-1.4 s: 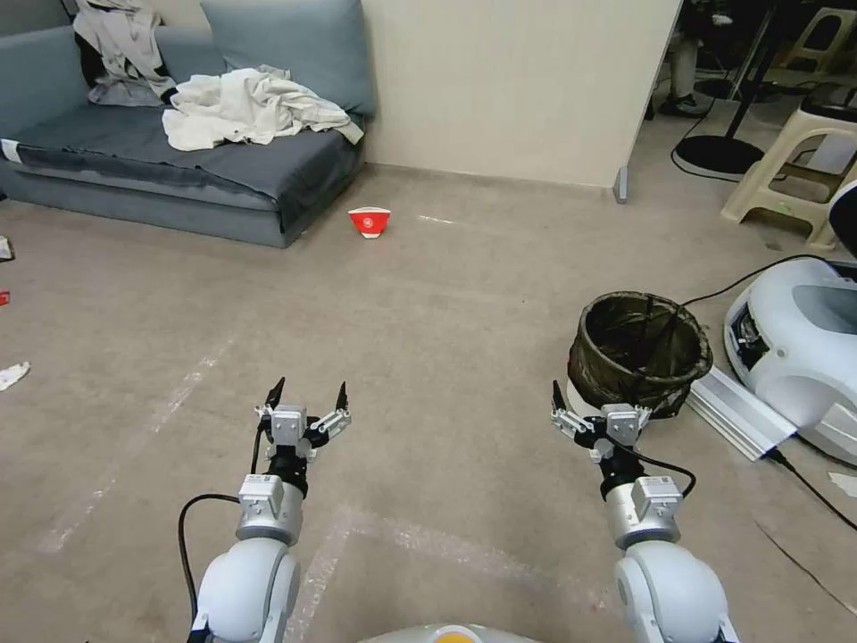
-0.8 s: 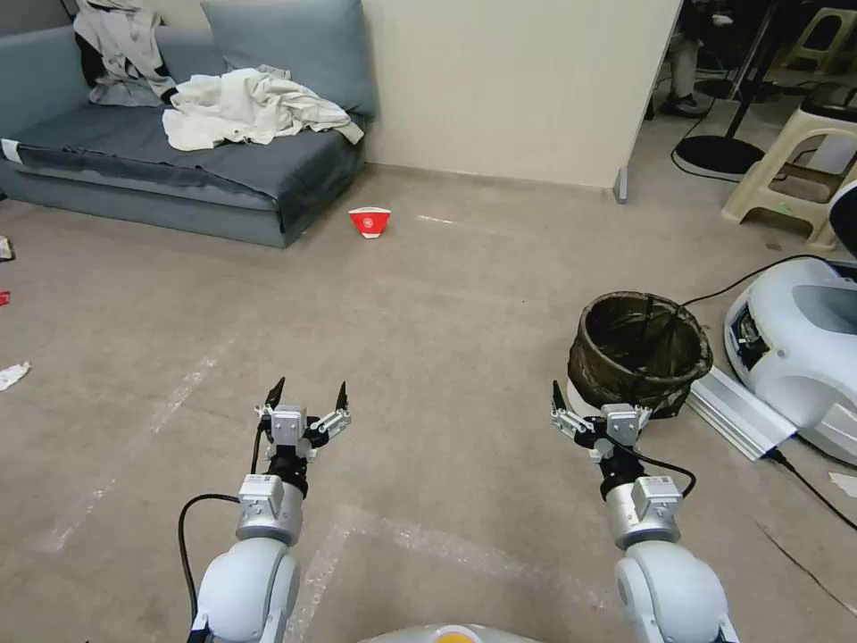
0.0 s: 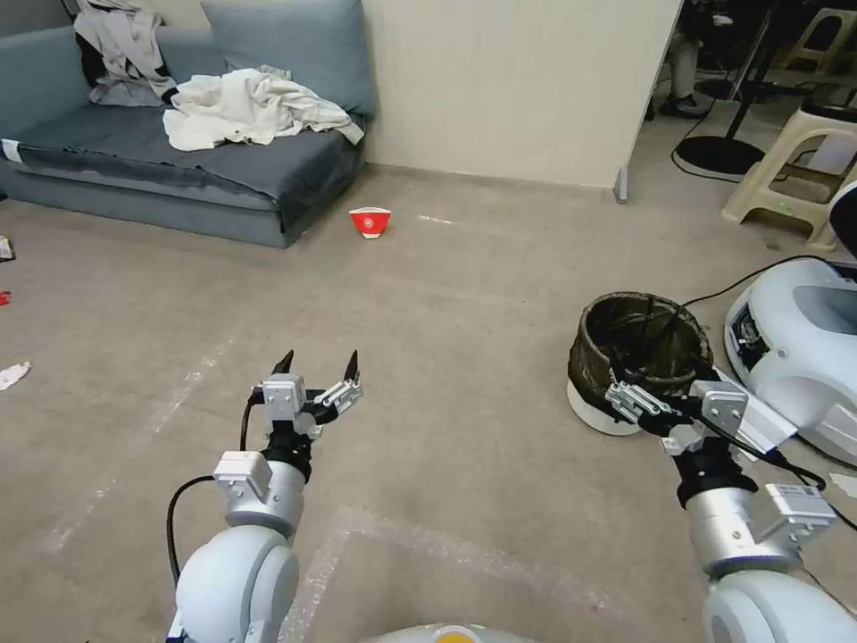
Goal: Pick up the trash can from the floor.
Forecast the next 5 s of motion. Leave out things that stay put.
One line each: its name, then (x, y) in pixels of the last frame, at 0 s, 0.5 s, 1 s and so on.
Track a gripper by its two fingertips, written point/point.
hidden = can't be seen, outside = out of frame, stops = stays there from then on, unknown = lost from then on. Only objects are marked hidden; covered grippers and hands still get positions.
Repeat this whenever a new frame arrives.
trash can with black liner: (639, 362) (630, 359) (579, 345) (501, 332) (481, 343) (476, 360) (474, 379) (475, 393) stops
robot's left gripper: (293, 352)/(356, 350) (297, 354)/(358, 353) (298, 353)/(360, 353) (296, 354)/(358, 352) (294, 353)/(357, 350) (295, 354)/(358, 351) (295, 353)/(359, 351) (296, 353)/(359, 351) (343, 346)/(398, 346) (376, 349)/(424, 349) (375, 333)/(424, 335)

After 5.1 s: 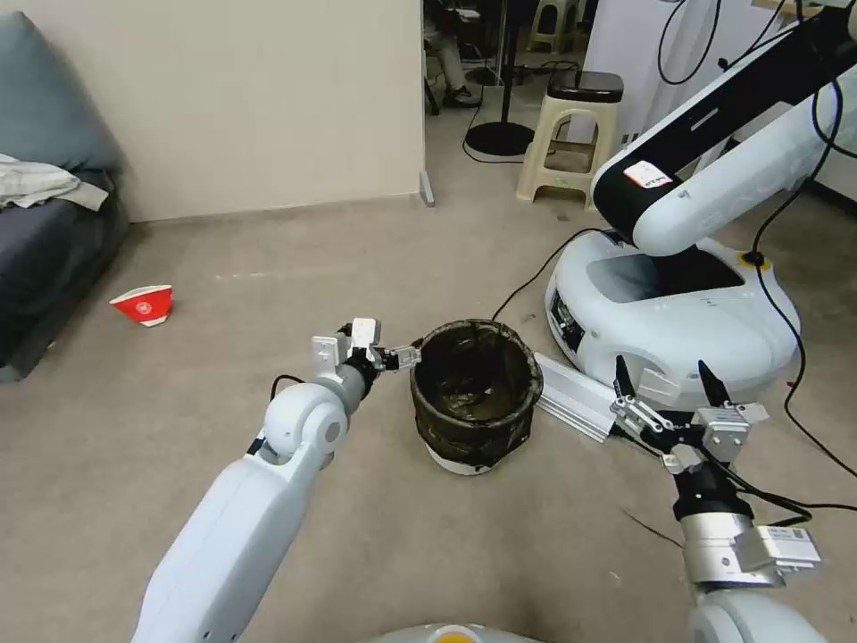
trash can with black liner: (475, 397) (475, 397) (475, 397) (475, 397) (474, 397) (473, 397) (471, 399) (465, 394) (454, 369) (457, 358) (447, 361)
robot's left gripper: (374, 335)/(423, 338) (389, 355)/(436, 361) (401, 357)/(447, 365) (400, 356)/(446, 364) (401, 366)/(440, 373) (411, 373)/(426, 376) (413, 375)/(417, 375) (408, 365)/(411, 365) (397, 340)/(398, 340) (395, 329)/(396, 329) (383, 334)/(384, 334)

